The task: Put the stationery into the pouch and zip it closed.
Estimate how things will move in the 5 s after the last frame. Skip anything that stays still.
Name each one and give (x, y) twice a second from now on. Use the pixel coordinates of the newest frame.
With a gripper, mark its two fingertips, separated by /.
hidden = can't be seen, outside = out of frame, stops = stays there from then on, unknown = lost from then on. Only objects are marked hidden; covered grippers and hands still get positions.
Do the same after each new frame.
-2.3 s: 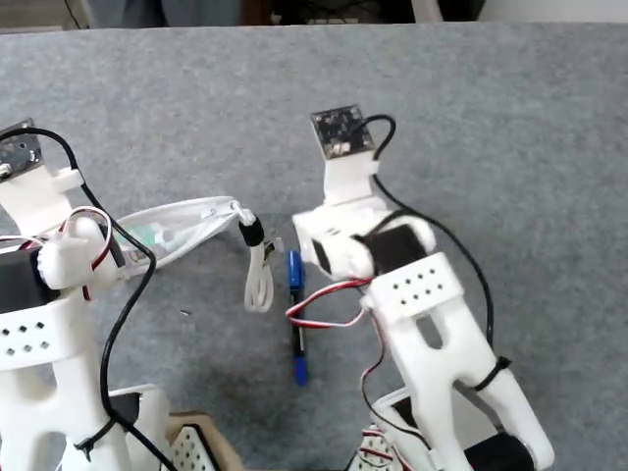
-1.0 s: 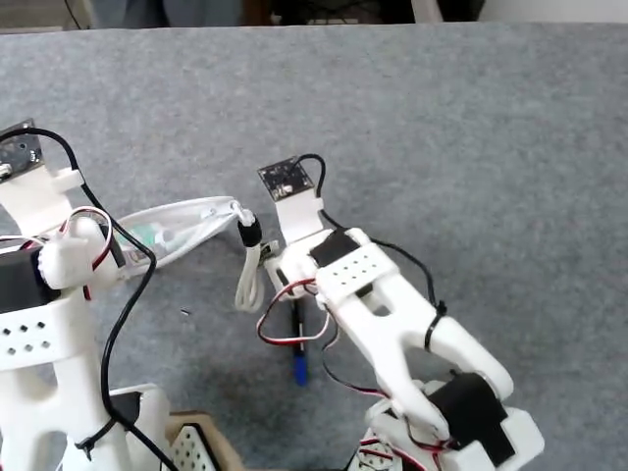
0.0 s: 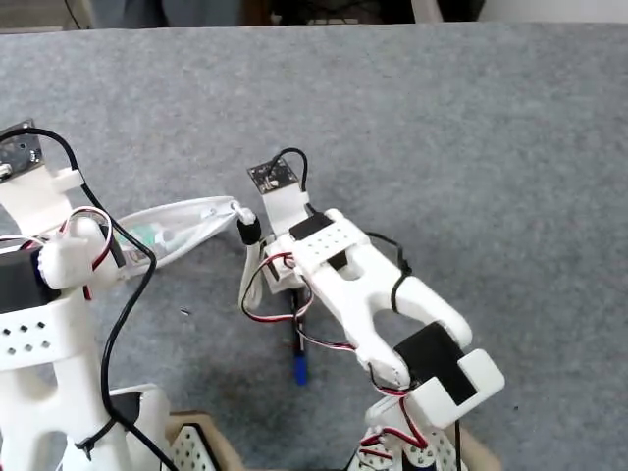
blue and black marker pen: (297, 317) (298, 317) (300, 302) (299, 234) (301, 171) (264, 138) (223, 118) (168, 126) (172, 158) (185, 179) (185, 179)
translucent white zipper pouch: (169, 236) (169, 236) (169, 236) (169, 236) (169, 236) (169, 236) (169, 236) (167, 238) (166, 238) (156, 237) (131, 234)
left gripper: (114, 269)/(122, 265) (114, 269)/(122, 265) (114, 269)/(122, 265) (114, 269)/(122, 265) (114, 269)/(122, 265) (114, 269)/(122, 265) (114, 269)/(122, 265) (114, 269)/(122, 265) (114, 269)/(122, 265) (104, 270)/(112, 265) (78, 272)/(85, 267)
right gripper: (282, 279)/(307, 269) (282, 278)/(300, 271) (281, 261)/(291, 257) (284, 194)/(295, 190) (287, 126)/(301, 122) (244, 88)/(263, 81) (202, 66)/(222, 58) (151, 70)/(165, 62) (124, 92)/(136, 86) (142, 113)/(159, 101) (187, 131)/(211, 113)

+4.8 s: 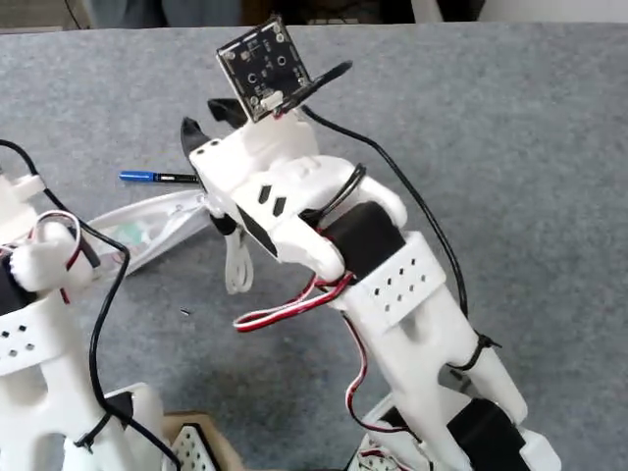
blue and black marker pen: (185, 179) (185, 179) (185, 179) (185, 179) (185, 179) (185, 179) (183, 180) (191, 181) (217, 181) (242, 166) (260, 173)
translucent white zipper pouch: (142, 235) (115, 233) (115, 233) (115, 233) (115, 233) (115, 233) (115, 233) (115, 233) (115, 233) (115, 233) (139, 234)
left gripper: (89, 271)/(97, 265) (61, 275)/(68, 269) (61, 275)/(68, 269) (61, 275)/(68, 269) (62, 276)/(69, 270) (62, 276)/(69, 270) (62, 276)/(69, 270) (62, 276)/(69, 270) (62, 276)/(69, 270) (62, 276)/(69, 270) (86, 276)/(94, 271)
right gripper: (186, 120)/(211, 102) (188, 147)/(211, 131) (214, 143)/(240, 132) (216, 169)/(240, 155) (217, 185)/(236, 169) (213, 193)/(229, 173) (211, 197)/(223, 182) (220, 199)/(226, 191) (241, 200)/(248, 192) (263, 187)/(270, 179) (279, 196)/(287, 188)

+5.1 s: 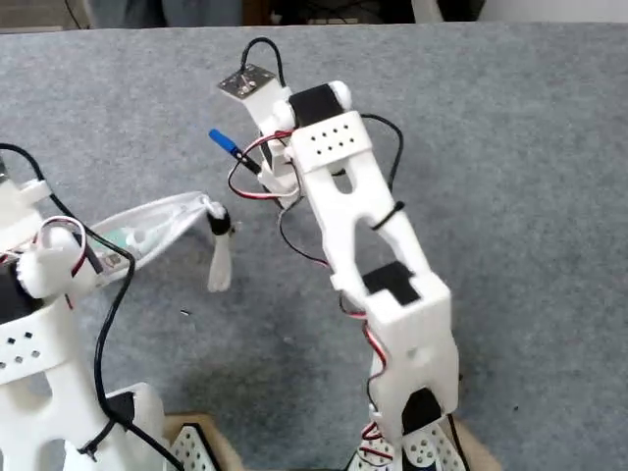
blue and black marker pen: (263, 176) (308, 220) (341, 276) (340, 287) (339, 288) (339, 288) (339, 288) (338, 288) (337, 283) (329, 257) (299, 189)
right gripper: (283, 199)/(290, 191) (330, 251)/(341, 242) (364, 313)/(379, 303) (365, 327)/(384, 318) (351, 288)/(375, 276) (333, 273)/(356, 262) (314, 265)/(336, 254) (299, 258)/(319, 247) (306, 251)/(321, 243) (300, 220)/(313, 214) (267, 147)/(285, 137)

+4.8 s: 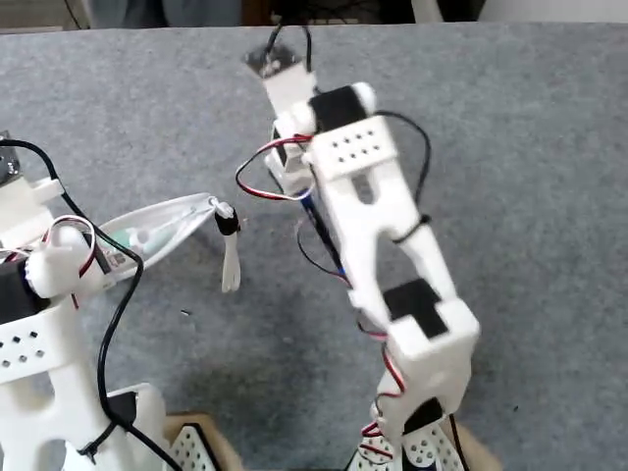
blue and black marker pen: (319, 224) (269, 136) (185, 141) (139, 143) (149, 141) (159, 139) (175, 136) (187, 137) (205, 163) (205, 167) (212, 180)
translucent white zipper pouch: (152, 236) (152, 236) (150, 239) (150, 240) (151, 238) (153, 236) (175, 239) (191, 237) (196, 241) (190, 236) (190, 235)
left gripper: (99, 276)/(107, 272) (99, 276)/(107, 272) (100, 276)/(108, 272) (100, 275)/(108, 271) (100, 273)/(108, 269) (100, 271)/(108, 267) (122, 266)/(130, 263) (135, 265)/(143, 262) stops
right gripper: (287, 179)/(300, 173) (235, 99)/(261, 84) (147, 96)/(173, 81) (100, 91)/(127, 77) (119, 83)/(146, 72) (137, 74)/(164, 67) (158, 71)/(185, 66) (172, 74)/(197, 70) (187, 93)/(211, 94) (181, 117)/(206, 107) (194, 135)/(220, 125)

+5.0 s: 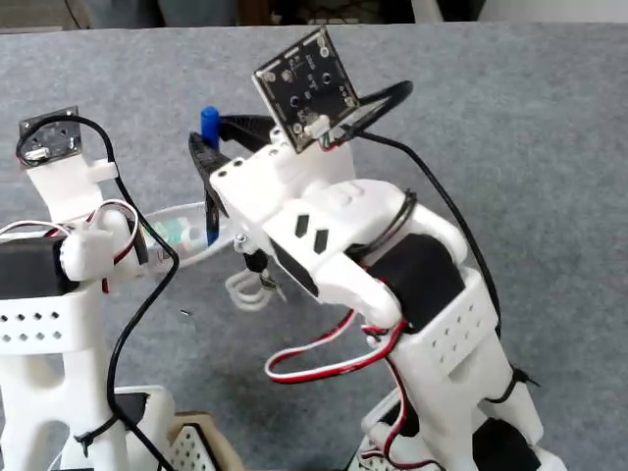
blue and black marker pen: (212, 180) (201, 207) (189, 234) (186, 247) (195, 238) (199, 210) (204, 198) (212, 203) (204, 209) (210, 208) (213, 207)
translucent white zipper pouch: (190, 235) (191, 237) (192, 238) (197, 233) (209, 220) (214, 209) (214, 201) (219, 201) (213, 207) (218, 205) (220, 205)
left gripper: (136, 265)/(144, 262) (136, 265)/(144, 262) (136, 265)/(144, 262) (140, 263)/(147, 260) (148, 257)/(155, 254) (150, 211)/(158, 208) (151, 185)/(159, 182) (157, 184)/(165, 182) (151, 181)/(159, 178) (156, 181)/(164, 178) (161, 184)/(169, 181)
right gripper: (194, 135)/(220, 125) (200, 141)/(233, 122) (206, 147)/(245, 119) (229, 157)/(271, 129) (279, 173)/(317, 159) (289, 183)/(324, 170) (288, 186)/(318, 169) (289, 200)/(315, 180) (263, 239)/(286, 214) (265, 263)/(242, 230) (262, 241)/(264, 215)

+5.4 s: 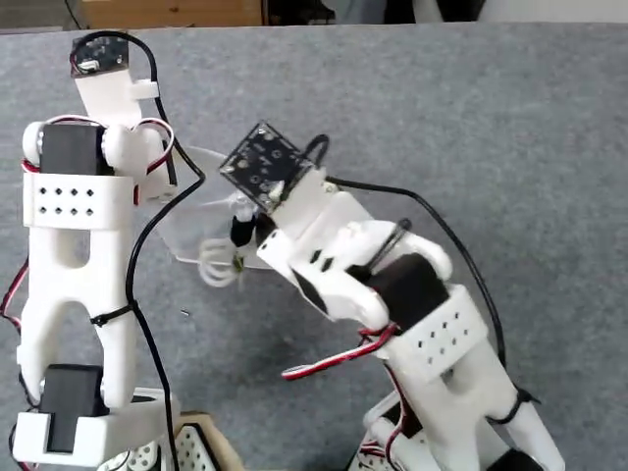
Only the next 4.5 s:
translucent white zipper pouch: (222, 205) (215, 200) (209, 194) (204, 192) (202, 187) (201, 186) (201, 186) (204, 194) (209, 193) (213, 191)
left gripper: (166, 186)/(174, 184) (158, 177)/(165, 173) (150, 168)/(157, 163) (147, 167)/(154, 162) (147, 166)/(154, 161) (144, 166)/(151, 161) (146, 169)/(153, 164) (148, 192)/(156, 189) (146, 202)/(154, 200) (144, 212)/(152, 210)
right gripper: (260, 224)/(281, 203) (252, 226)/(280, 206) (244, 229)/(279, 209) (219, 220)/(255, 196) (221, 201)/(256, 180) (234, 187)/(250, 181) (234, 187)/(250, 181) (238, 185)/(252, 179) (241, 176)/(255, 169) (243, 167)/(257, 159)

